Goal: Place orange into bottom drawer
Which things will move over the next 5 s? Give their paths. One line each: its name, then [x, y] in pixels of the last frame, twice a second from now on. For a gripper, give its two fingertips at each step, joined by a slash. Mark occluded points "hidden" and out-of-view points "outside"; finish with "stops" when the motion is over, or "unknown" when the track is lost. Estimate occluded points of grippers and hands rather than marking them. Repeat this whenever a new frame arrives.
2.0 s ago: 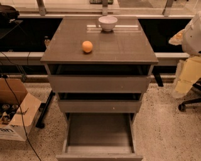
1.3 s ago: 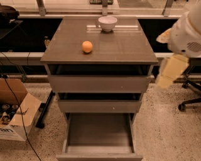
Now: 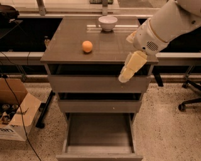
orange: [87, 47] [87, 47] [87, 47] [87, 47] [87, 47] [87, 47] [87, 47] [87, 47] [88, 47] [91, 48] [91, 48]
robot gripper with yellow fingers: [122, 80]/[127, 39] [106, 72]/[112, 36] [90, 65]/[98, 32] [78, 58]/[87, 30] [73, 55]/[84, 30] [74, 53]/[85, 30] [74, 52]/[84, 31] [76, 51]/[83, 39] [82, 50]/[84, 43] [85, 51]/[87, 44] [86, 51]/[88, 45]

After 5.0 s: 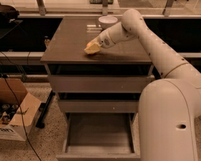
orange: [91, 48] [90, 46] [85, 41] [80, 33] [85, 36] [96, 43] [111, 58] [120, 88] [123, 100] [121, 105] [116, 112]
robot gripper with yellow fingers: [86, 51]/[88, 45] [84, 50]/[87, 43] [79, 46]/[82, 38] [74, 39]/[77, 29] [79, 41]/[82, 32] [89, 49]/[93, 39] [103, 63]/[107, 54] [112, 92]/[117, 84] [116, 105]/[120, 96] [114, 109]/[118, 101] [109, 115]/[113, 108]

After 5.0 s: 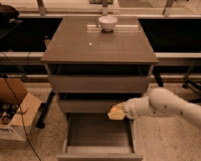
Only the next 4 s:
orange: [116, 112] [111, 118] [108, 122] [107, 124] [103, 127] [99, 131] [96, 136] [93, 138] [93, 139]
robot gripper with yellow fingers: [109, 115]/[113, 108] [105, 121]/[109, 115] [102, 125]/[106, 119] [101, 126]/[105, 121] [98, 129]/[101, 124] [94, 133]/[97, 128] [91, 138]/[94, 133] [89, 139]/[91, 135] [88, 141]/[91, 136]

